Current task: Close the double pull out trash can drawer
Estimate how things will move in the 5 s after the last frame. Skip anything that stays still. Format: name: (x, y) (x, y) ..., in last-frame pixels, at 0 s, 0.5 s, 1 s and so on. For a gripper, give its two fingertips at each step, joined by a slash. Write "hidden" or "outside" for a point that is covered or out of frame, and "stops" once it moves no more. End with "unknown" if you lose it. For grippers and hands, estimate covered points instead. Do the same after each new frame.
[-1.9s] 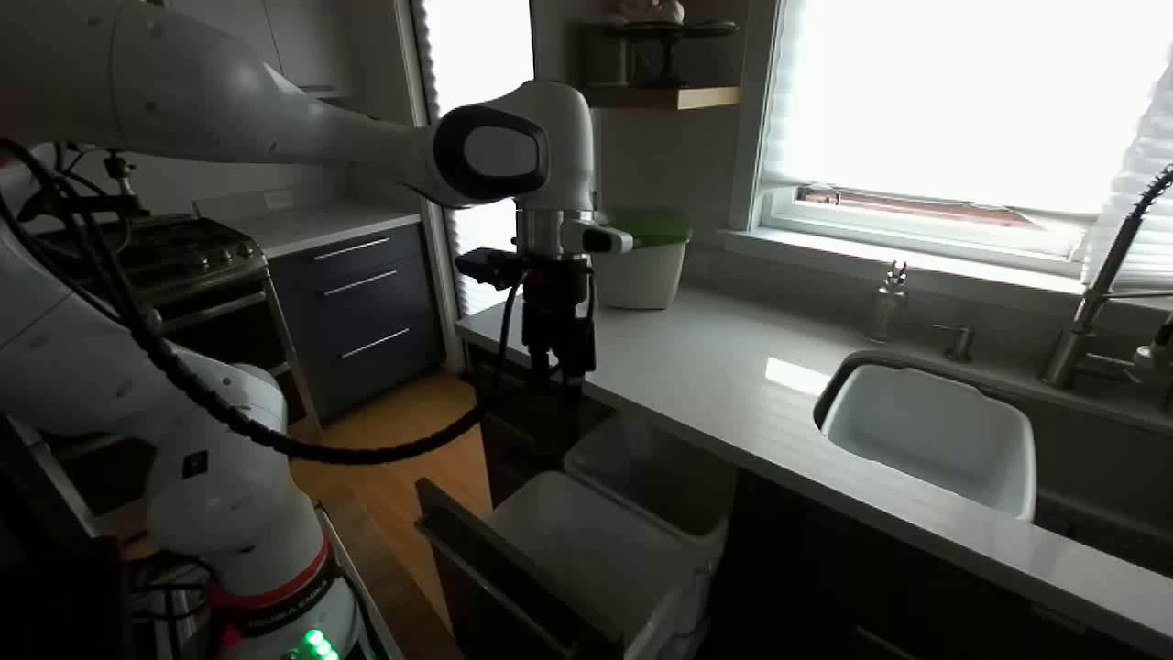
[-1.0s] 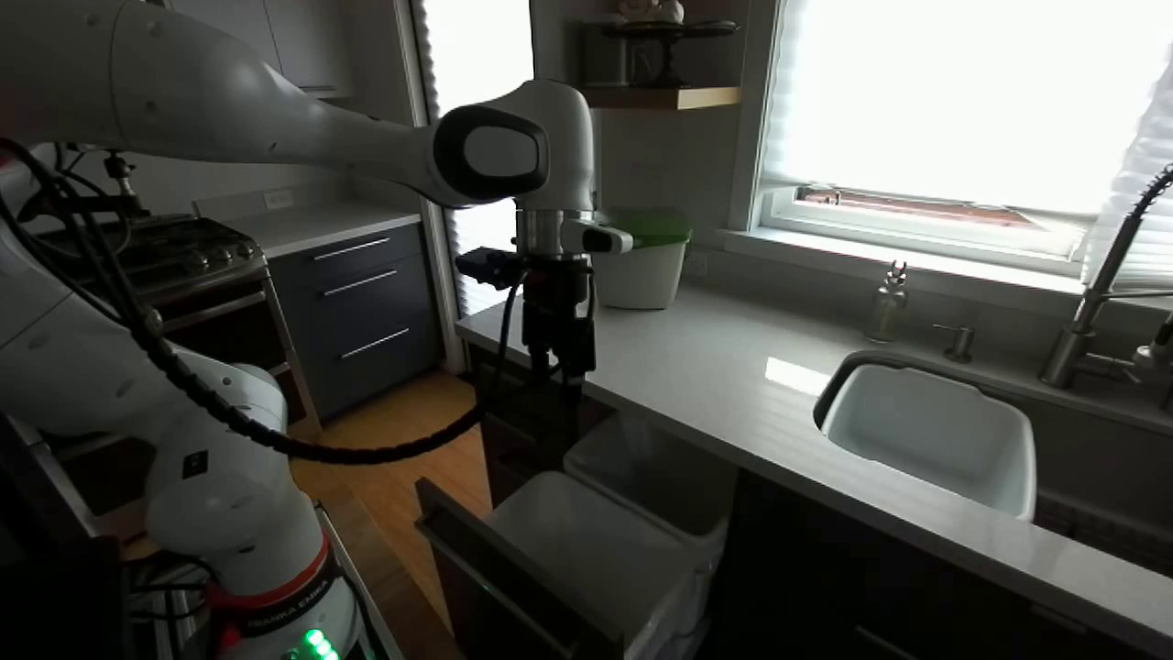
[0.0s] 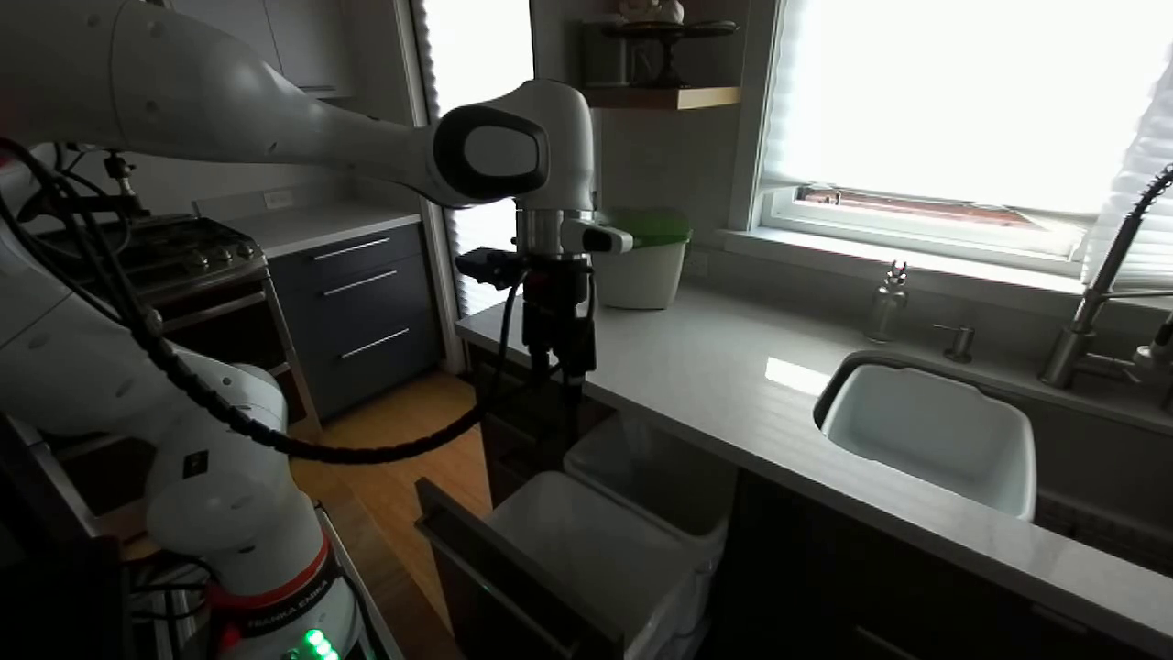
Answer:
gripper: (574, 405)/(543, 385) (575, 463)/(535, 448) (591, 567)/(528, 539) (585, 620)/(512, 584) (590, 620)/(518, 582) (615, 655)/(549, 615) (615, 647)/(594, 630) (614, 646)/(614, 646) (605, 650)/(604, 649) outside (600, 658)/(599, 658)

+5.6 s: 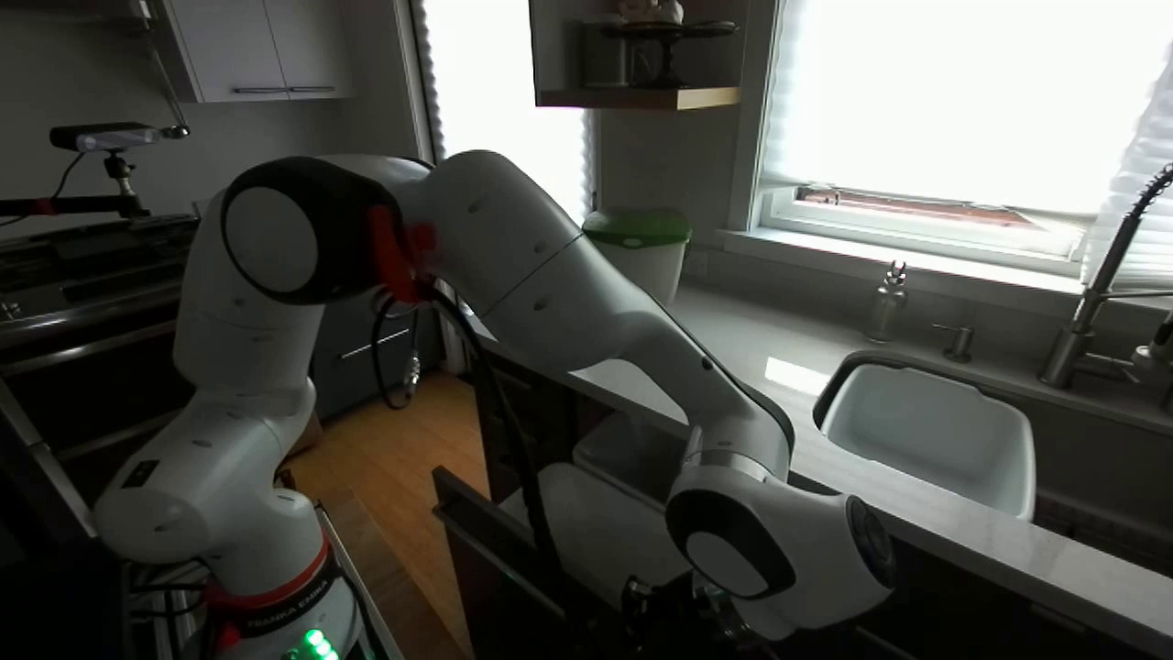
double pull-out trash can drawer: (585, 554) (596, 544) (599, 543) (599, 543) (599, 543) (599, 543) (599, 543) (599, 543) (606, 538) (620, 528) (636, 518)
gripper: (624, 643)/(623, 642) (659, 600)/(658, 599) (663, 559)/(663, 559) (673, 592)/(672, 591) (647, 641)/(646, 641) (644, 632)/(644, 632) (642, 624)/(642, 624) (637, 605)/(637, 605) (639, 585)/(639, 585) (666, 528)/(666, 528) (704, 495)/(703, 494)

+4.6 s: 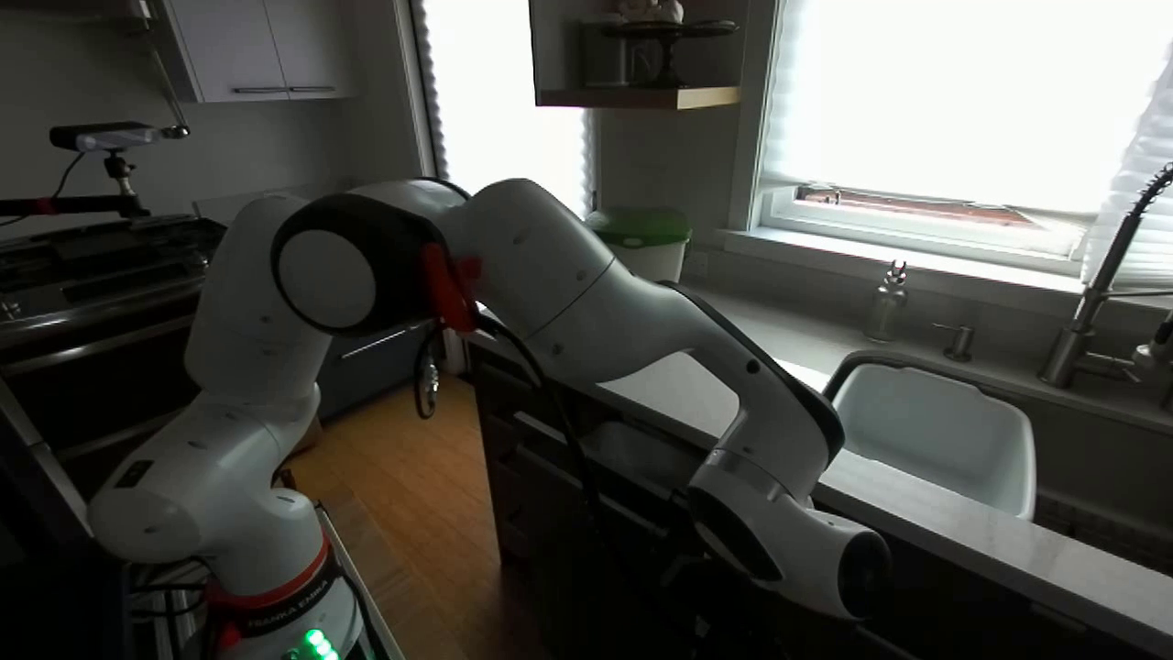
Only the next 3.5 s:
gripper: (674, 518)/(674, 518) (709, 492)/(708, 492) (719, 507)/(718, 507) (708, 529)/(707, 529) (676, 553)/(676, 553) (620, 561)/(619, 560) (631, 561)/(613, 547) (631, 538)/(598, 504)

